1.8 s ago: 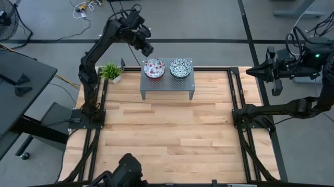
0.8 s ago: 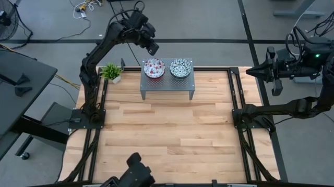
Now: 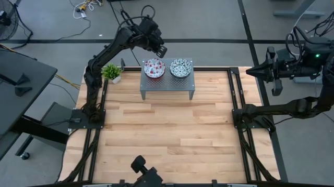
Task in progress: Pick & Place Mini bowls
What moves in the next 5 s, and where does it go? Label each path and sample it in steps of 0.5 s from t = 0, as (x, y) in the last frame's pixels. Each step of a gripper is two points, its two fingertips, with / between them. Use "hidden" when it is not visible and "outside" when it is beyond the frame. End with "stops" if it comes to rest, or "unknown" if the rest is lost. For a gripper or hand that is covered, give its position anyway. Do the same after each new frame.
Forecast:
robot's left gripper: (161, 48)/(161, 48) (161, 42)/(161, 42) (163, 41)/(163, 41) (165, 43)/(165, 43) (165, 46)/(165, 46) (166, 53)/(166, 53) (156, 57)/(156, 57) (153, 58)/(153, 58) stops

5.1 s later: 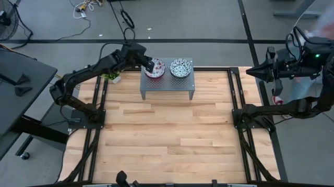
robot's left gripper: (152, 58)/(152, 58) (150, 57)/(150, 57) (150, 58)/(150, 58) (150, 57)/(150, 57) (154, 58)/(154, 58) (154, 57)/(155, 57) (154, 58)/(154, 58) (157, 59)/(157, 59) (155, 63)/(155, 63) (154, 66)/(154, 66) (152, 67)/(152, 67)

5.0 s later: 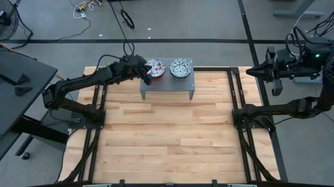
robot's left gripper: (152, 67)/(152, 67) (151, 67)/(151, 67) (150, 69)/(150, 69) (150, 70)/(150, 70) (149, 72)/(149, 72) (149, 70)/(149, 70) (150, 73)/(150, 73) (152, 82)/(152, 82) (153, 95)/(153, 95) (138, 110)/(138, 110) (132, 107)/(132, 107)

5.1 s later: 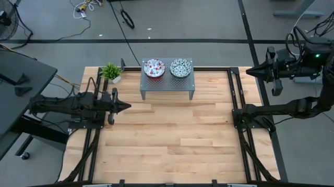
robot's left gripper: (131, 106)/(131, 106) (129, 105)/(129, 105) (128, 105)/(128, 105) (127, 105)/(127, 105) (127, 107)/(127, 107) (129, 114)/(129, 114) (130, 112)/(130, 113) stops

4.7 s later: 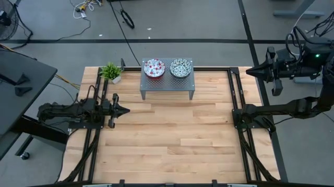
robot's right gripper: (244, 73)/(244, 72) (243, 67)/(243, 66) (244, 58)/(244, 57) (234, 70)/(234, 69) (226, 84)/(226, 83) (218, 91)/(218, 89) (215, 87)/(215, 86) (221, 89)/(221, 88) (227, 91)/(227, 90) (224, 99)/(224, 98) (219, 97)/(219, 96)

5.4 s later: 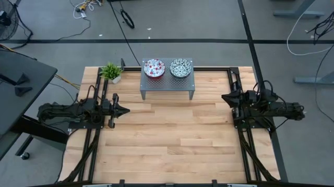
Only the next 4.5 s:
robot's right gripper: (221, 97)/(221, 96) (225, 95)/(225, 94) (224, 95)/(224, 94) (217, 100)/(217, 99) (211, 105)/(211, 104) (209, 107)/(209, 106) stops

